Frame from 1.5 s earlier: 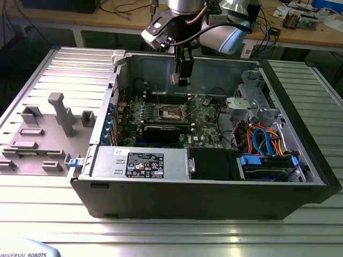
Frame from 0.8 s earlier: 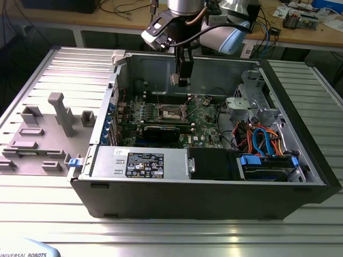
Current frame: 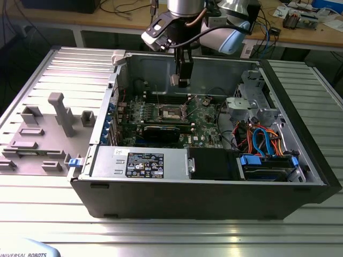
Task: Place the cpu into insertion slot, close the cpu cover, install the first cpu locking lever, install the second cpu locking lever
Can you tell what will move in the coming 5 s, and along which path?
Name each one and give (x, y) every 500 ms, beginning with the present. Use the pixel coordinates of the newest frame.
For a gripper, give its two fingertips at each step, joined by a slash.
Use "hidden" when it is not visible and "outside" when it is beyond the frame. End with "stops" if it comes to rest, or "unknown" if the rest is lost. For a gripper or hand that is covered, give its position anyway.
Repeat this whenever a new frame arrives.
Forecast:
silver CPU chip: (180, 80) (179, 81) (179, 81) (179, 81) (179, 81) (179, 84) (178, 87) (178, 88) stops
gripper: (182, 86)/(180, 76) (182, 87)/(179, 77) (182, 87)/(179, 77) (182, 87)/(179, 77) (182, 87)/(179, 77) (181, 89)/(179, 79) (180, 93)/(179, 83) (180, 95)/(179, 85) stops

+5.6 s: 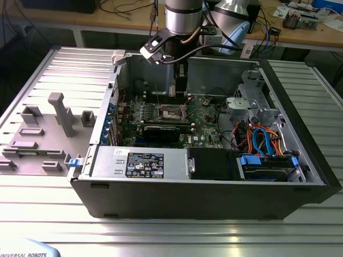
silver CPU chip: (177, 91) (177, 92) (177, 94) (176, 96) (176, 98) (175, 101) (174, 103) (173, 106) (172, 108) stops
gripper: (179, 98)/(179, 87) (179, 98)/(179, 88) (179, 99)/(179, 89) (179, 102)/(178, 92) (178, 104)/(178, 94) (177, 107)/(176, 97) (176, 110)/(175, 100) (175, 113)/(174, 103) (173, 116)/(173, 106) stops

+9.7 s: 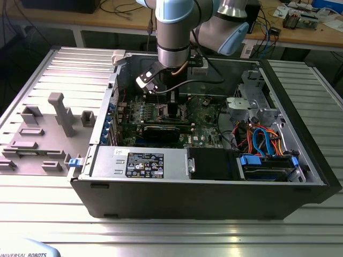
gripper: (172, 118)/(173, 109) (172, 119)/(172, 109) (172, 119)/(172, 109) (172, 120)/(172, 108) (173, 119)/(172, 108) (172, 116)/(172, 105) (172, 110)/(172, 105) (173, 108)/(173, 107) stops

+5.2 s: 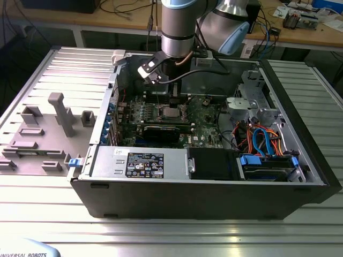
gripper: (173, 107)/(173, 107) (173, 105)/(173, 105) (173, 102)/(173, 102) (174, 100)/(174, 100) (174, 98)/(174, 97) (174, 95)/(174, 95) (174, 94)/(174, 94) stops

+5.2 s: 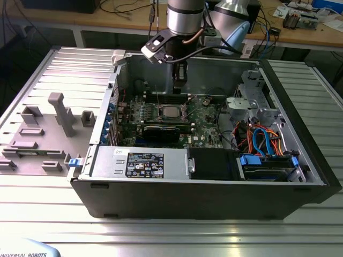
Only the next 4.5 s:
gripper: (176, 93)/(176, 93) (177, 93)/(177, 93) (177, 93)/(177, 93) (178, 93)/(178, 93) (181, 94)/(180, 93) stops

